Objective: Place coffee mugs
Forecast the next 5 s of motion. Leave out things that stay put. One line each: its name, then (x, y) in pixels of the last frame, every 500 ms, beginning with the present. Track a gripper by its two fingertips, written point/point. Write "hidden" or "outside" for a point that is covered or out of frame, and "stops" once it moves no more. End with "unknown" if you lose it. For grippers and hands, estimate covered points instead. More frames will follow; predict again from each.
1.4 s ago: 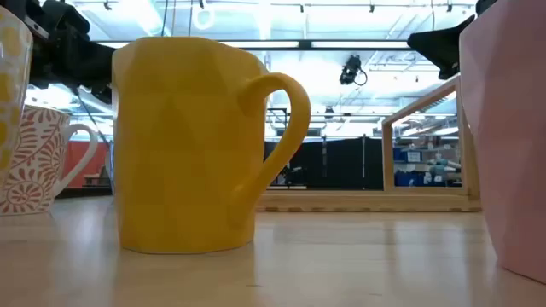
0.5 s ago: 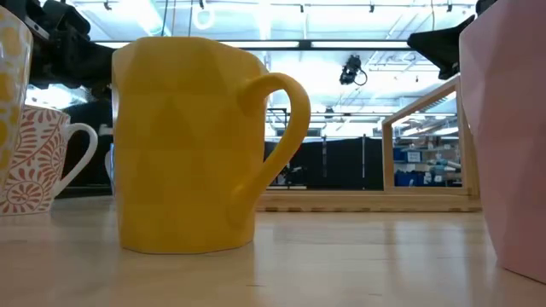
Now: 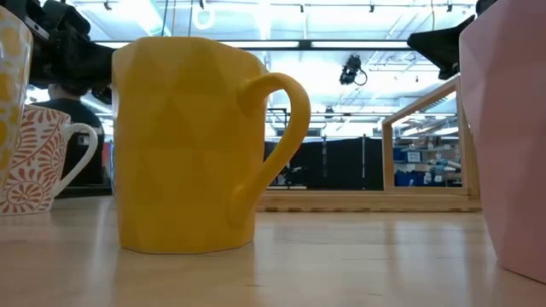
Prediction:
robot's right gripper: (408, 41)/(406, 44) (408, 41)/(406, 44) (407, 41)/(406, 43) (412, 24)/(410, 30) outside/(402, 2) outside outside outside outside outside outside

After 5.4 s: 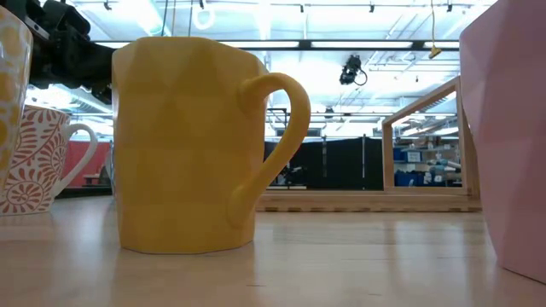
green mug: hidden hidden hidden hidden hidden hidden (390, 2) (351, 39) (330, 92) (337, 136) (347, 150)
robot's right gripper: outside outside outside outside outside outside outside/(412, 2) (352, 34)/(353, 37) (340, 97)/(342, 98) (349, 134)/(350, 134) (356, 143)/(357, 143)

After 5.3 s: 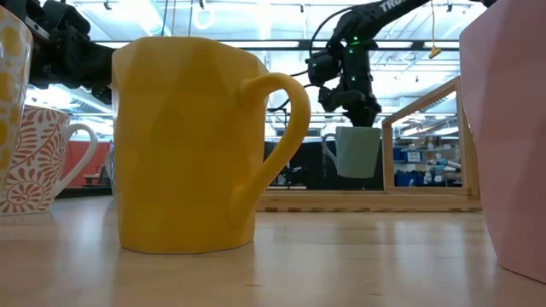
green mug: (353, 152) (363, 160) (367, 162) (370, 167) (371, 171) stops
robot's right gripper: (362, 144)/(363, 144) (372, 153)/(373, 153) (370, 152)/(370, 152) (377, 163)/(377, 163) (374, 163)/(374, 163) (373, 163)/(373, 163) (373, 163)/(373, 164) (374, 163)/(374, 163) (370, 139)/(371, 140) (348, 90)/(350, 97) outside/(374, 20)

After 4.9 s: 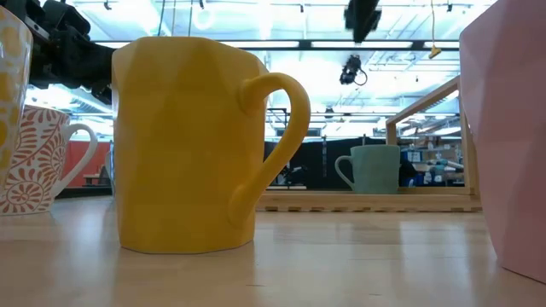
robot's right gripper: (364, 24)/(362, 40) outside outside outside outside outside outside outside outside outside (441, 70)/(441, 73)

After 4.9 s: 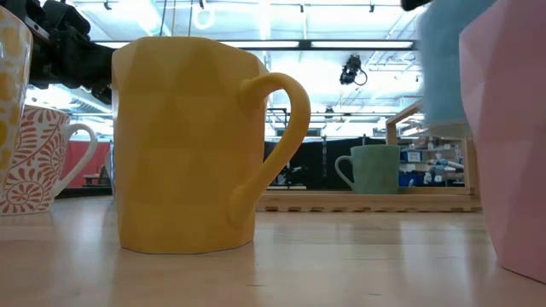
light blue mug: (478, 66) (392, 116) (386, 142) (404, 160) (404, 163) (405, 163) (411, 165) stops
robot's left gripper: (138, 63)/(135, 59) (138, 63)/(135, 59) (138, 65)/(135, 62) (138, 65)/(135, 62) (138, 65)/(135, 62) (138, 65)/(135, 62) (138, 65)/(135, 62) (138, 65)/(135, 62) (138, 65)/(135, 62) (138, 65)/(135, 61) (143, 37)/(141, 33)
robot's right gripper: (467, 61)/(467, 65) (397, 102)/(399, 104) (391, 121)/(393, 121) (400, 138)/(402, 138) (402, 141)/(403, 140) (402, 141)/(404, 140) (401, 141)/(406, 140) (399, 141)/(403, 139) (398, 140)/(403, 138) (397, 133)/(401, 131) (394, 102)/(397, 102)

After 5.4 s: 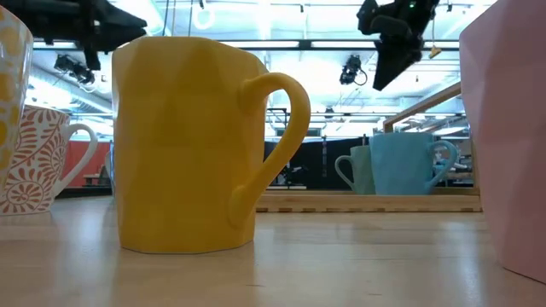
robot's left gripper: (147, 31)/(148, 23) (150, 16)/(159, 6) (166, 48)/(176, 40) (173, 104)/(184, 97) (170, 132)/(180, 127) (164, 146)/(176, 140) (164, 159)/(176, 155) (166, 163)/(174, 161) (171, 162)/(173, 161) (183, 148)/(184, 147) (212, 92)/(214, 92)
robot's right gripper: (374, 89)/(377, 91) (351, 84)/(353, 87) stops

